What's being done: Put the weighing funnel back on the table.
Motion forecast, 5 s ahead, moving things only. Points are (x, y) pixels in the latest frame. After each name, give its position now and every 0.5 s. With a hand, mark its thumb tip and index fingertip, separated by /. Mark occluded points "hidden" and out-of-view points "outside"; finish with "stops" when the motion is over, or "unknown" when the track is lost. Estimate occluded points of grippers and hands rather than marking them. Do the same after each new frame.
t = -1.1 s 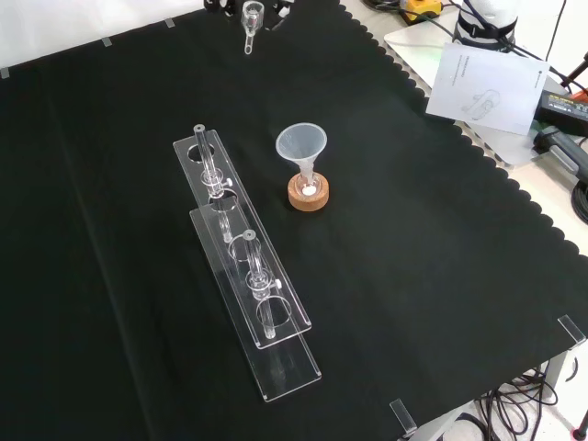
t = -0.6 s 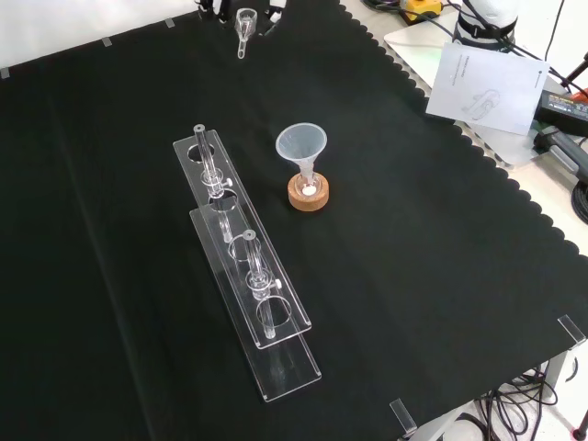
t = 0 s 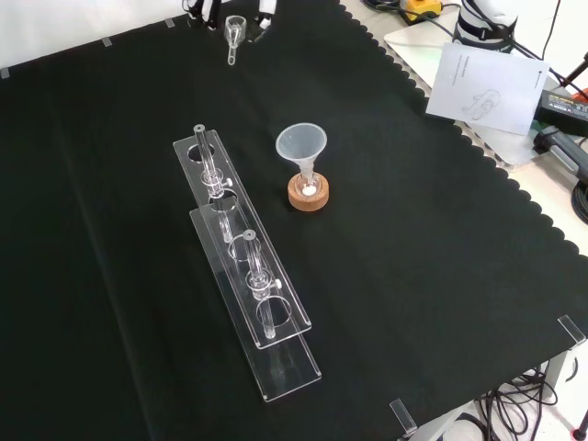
clear glass weighing funnel: (234, 38) (219, 64) (209, 98) (207, 116) (208, 127) (208, 138) (207, 146) (206, 151) (207, 154) (208, 157) (208, 159)
five-fingered robot hand: (252, 41)/(212, 29) (236, 67)/(197, 58) (227, 99)/(189, 94) (225, 117)/(187, 113) (225, 128)/(187, 124) (224, 138)/(187, 135) (224, 147)/(187, 144) (223, 151)/(187, 149) (224, 153)/(185, 152) (226, 155)/(182, 156) (228, 157)/(180, 160)

